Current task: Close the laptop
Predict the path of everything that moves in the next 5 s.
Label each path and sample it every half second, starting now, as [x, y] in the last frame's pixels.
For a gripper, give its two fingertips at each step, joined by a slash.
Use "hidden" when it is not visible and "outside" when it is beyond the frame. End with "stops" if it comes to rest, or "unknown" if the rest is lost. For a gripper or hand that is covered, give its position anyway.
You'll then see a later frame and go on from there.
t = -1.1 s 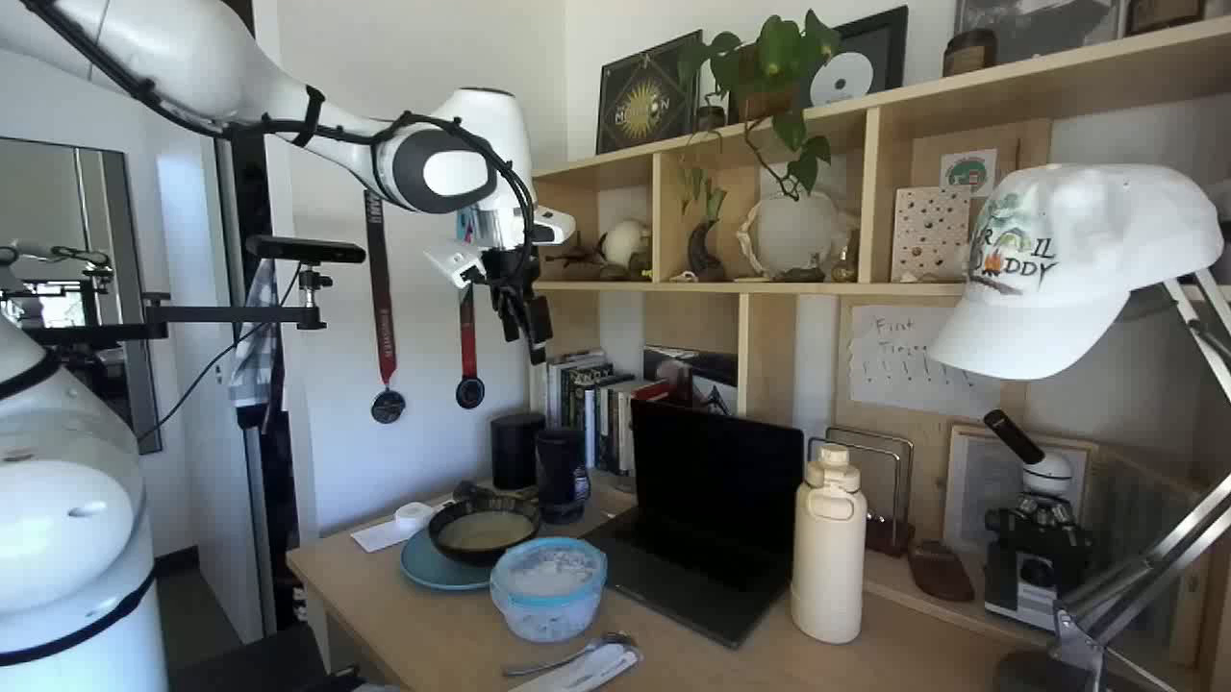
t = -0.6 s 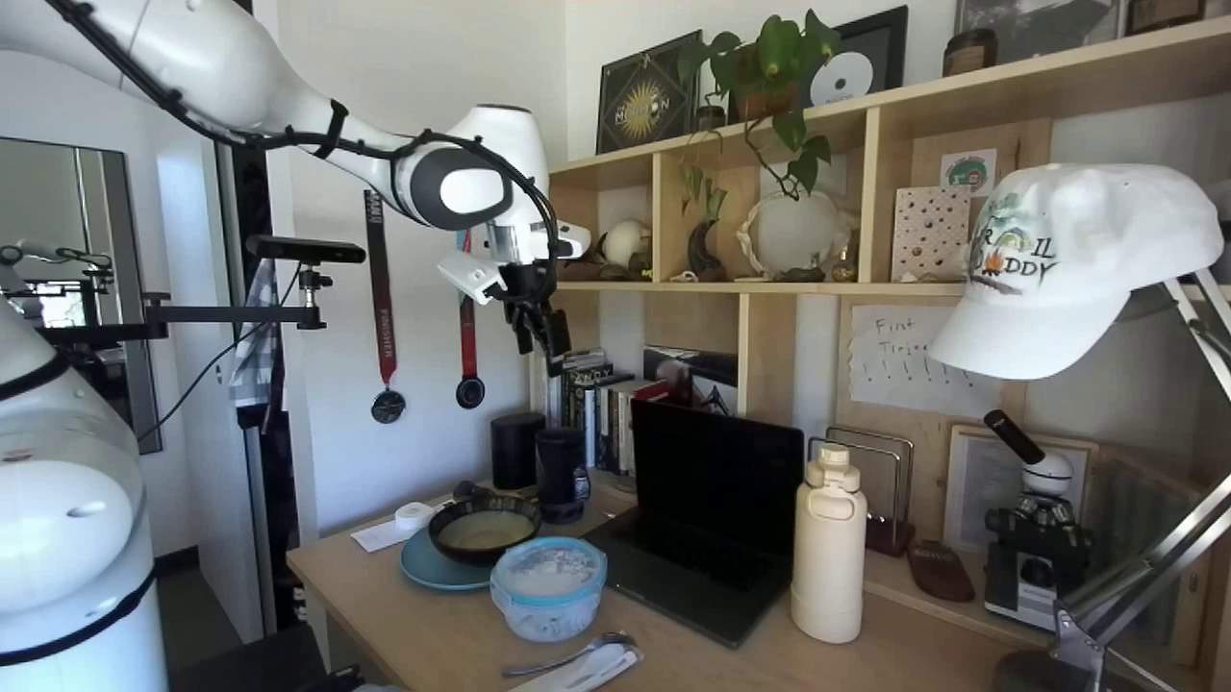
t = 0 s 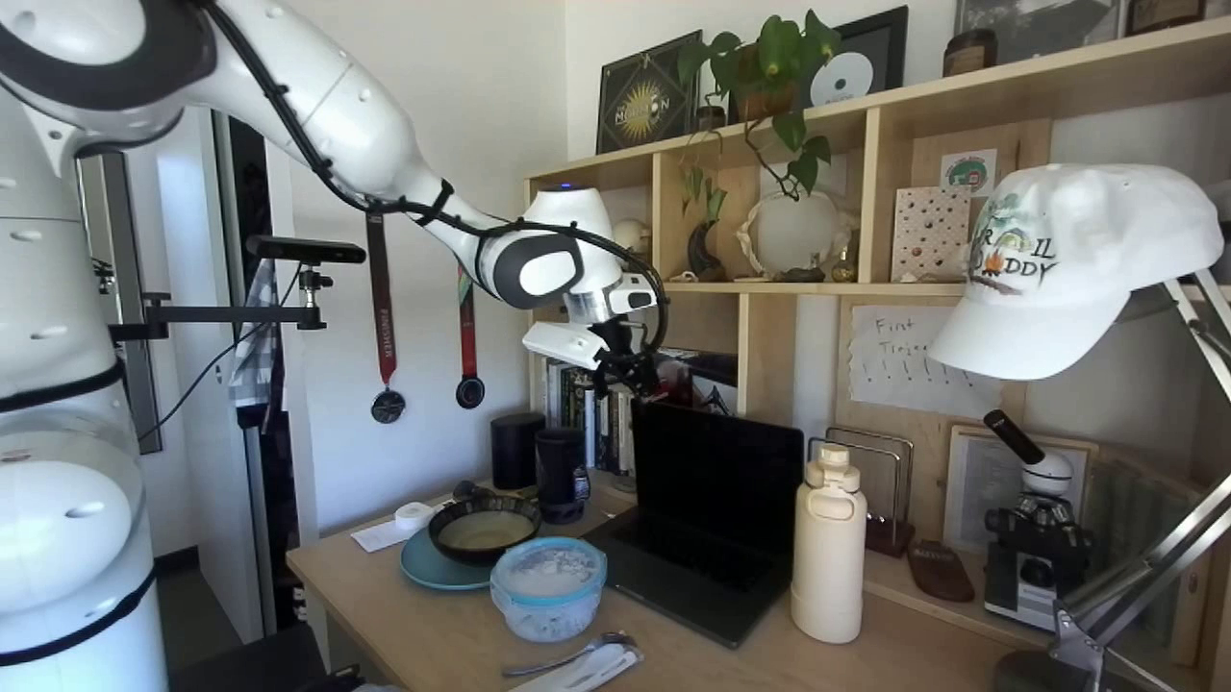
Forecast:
dark grey laptop: [700, 523] [700, 523] [700, 523] [700, 523] [700, 523] [699, 523] [697, 524] [694, 528] [689, 540] [683, 565] [679, 569]
gripper: [646, 411]/[606, 397] [679, 397]/[636, 394] [696, 389]/[654, 391] [711, 387]/[671, 388] [714, 400]/[675, 398] [705, 419]/[668, 415] [697, 430]/[660, 423] [686, 447]/[650, 437] [669, 472]/[635, 457] [652, 509]/[619, 491] [633, 544]/[601, 523]

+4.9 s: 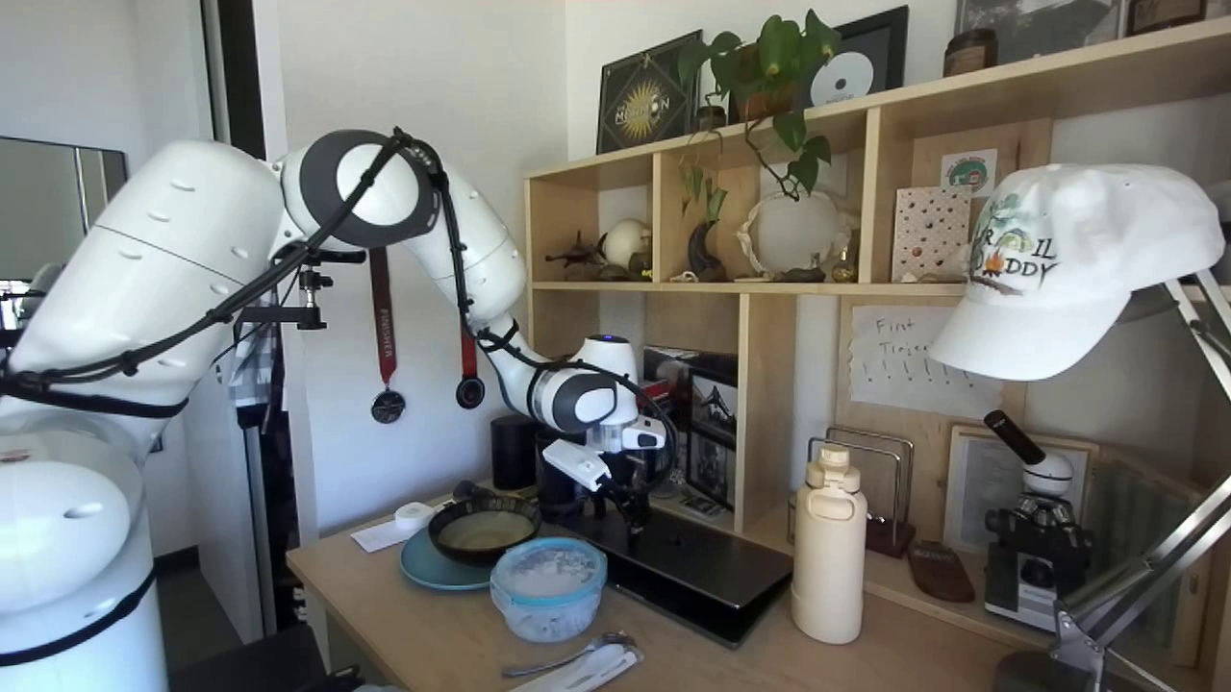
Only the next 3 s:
gripper: [635, 540]/[603, 519] [620, 562]/[589, 539] [614, 570]/[583, 547] [647, 531]/[613, 513] [664, 442]/[628, 433] [650, 373]/[615, 372] [636, 342]/[603, 342]

